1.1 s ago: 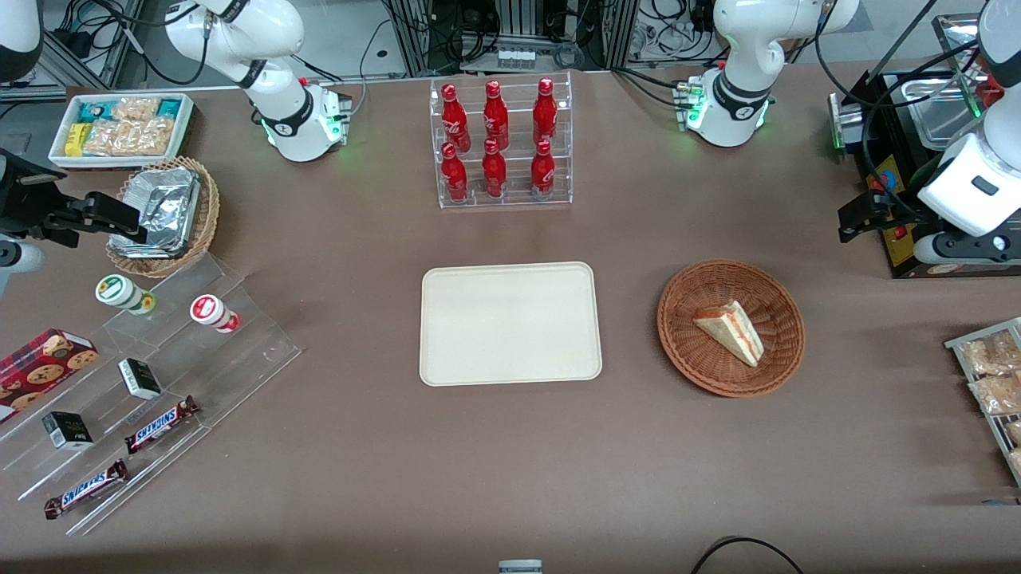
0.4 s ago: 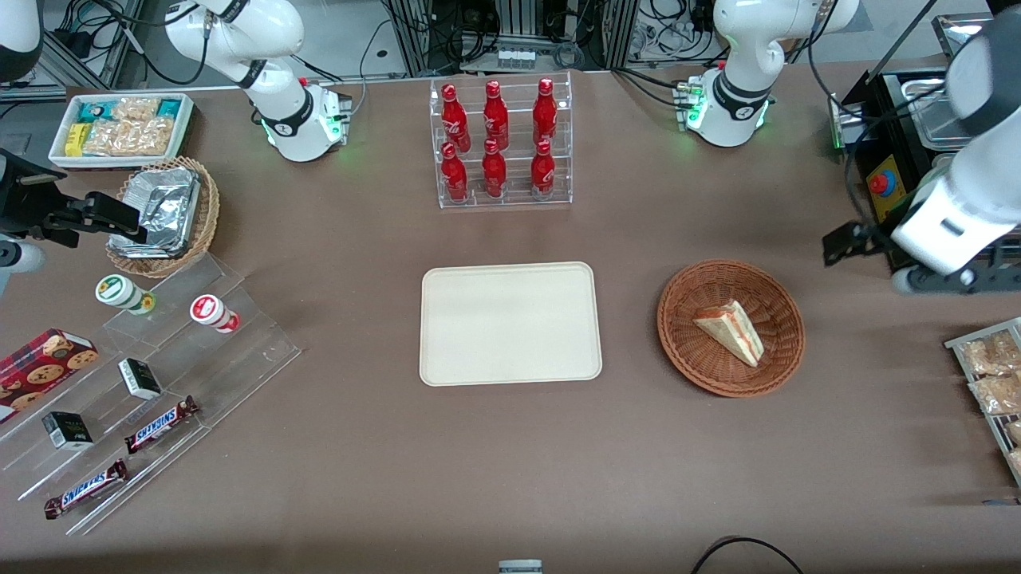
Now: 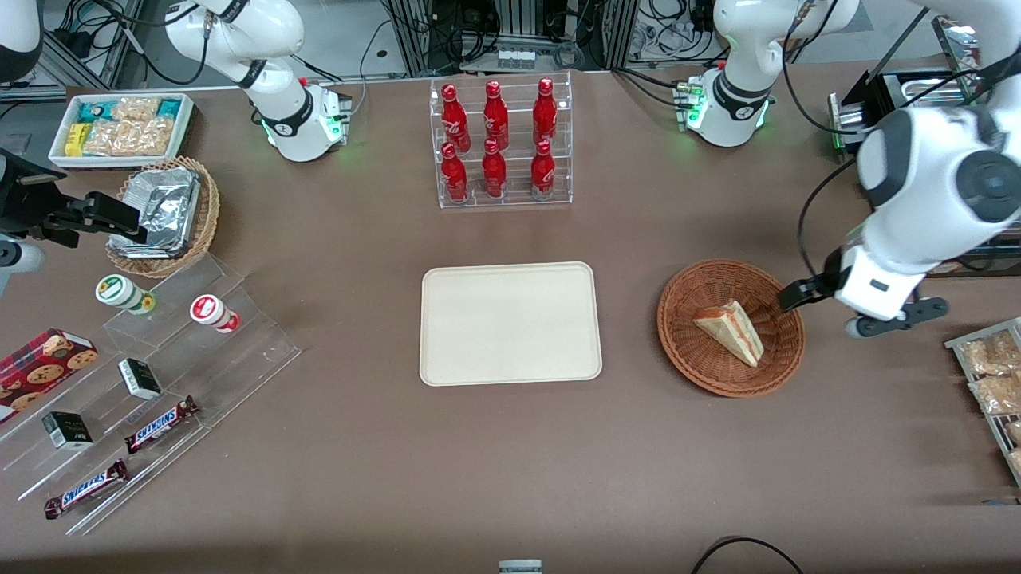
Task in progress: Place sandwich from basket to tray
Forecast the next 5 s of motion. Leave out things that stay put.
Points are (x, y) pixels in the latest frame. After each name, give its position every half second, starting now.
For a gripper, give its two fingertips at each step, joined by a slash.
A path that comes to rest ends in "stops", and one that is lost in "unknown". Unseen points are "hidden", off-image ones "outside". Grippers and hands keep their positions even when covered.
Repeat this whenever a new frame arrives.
triangular sandwich: (731, 330) (731, 330) (731, 330) (731, 330) (731, 330) (732, 330) (697, 327) (622, 320) (547, 314) (515, 306) (507, 303)
gripper: (786, 306)/(835, 292) (734, 317)/(773, 295) (722, 319)/(759, 297) (715, 318)/(750, 297) (711, 326)/(744, 303) (718, 325)/(732, 315) (713, 307)/(722, 303) (602, 290)/(612, 287) (533, 286)/(542, 285) (501, 278)/(510, 278) (505, 285)/(513, 285)

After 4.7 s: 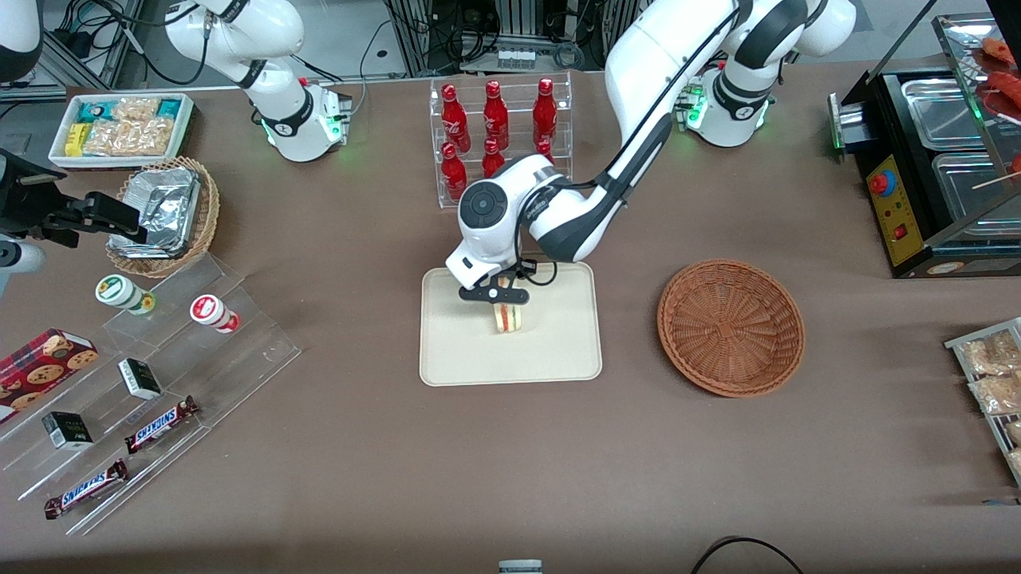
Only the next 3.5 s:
gripper: (502, 279)/(511, 280) (505, 285)/(513, 286) (493, 285)/(520, 288) (485, 282)/(530, 284) (566, 273)/(619, 264) (664, 267)/(719, 254) (767, 250)/(827, 242) (829, 235)/(891, 233)

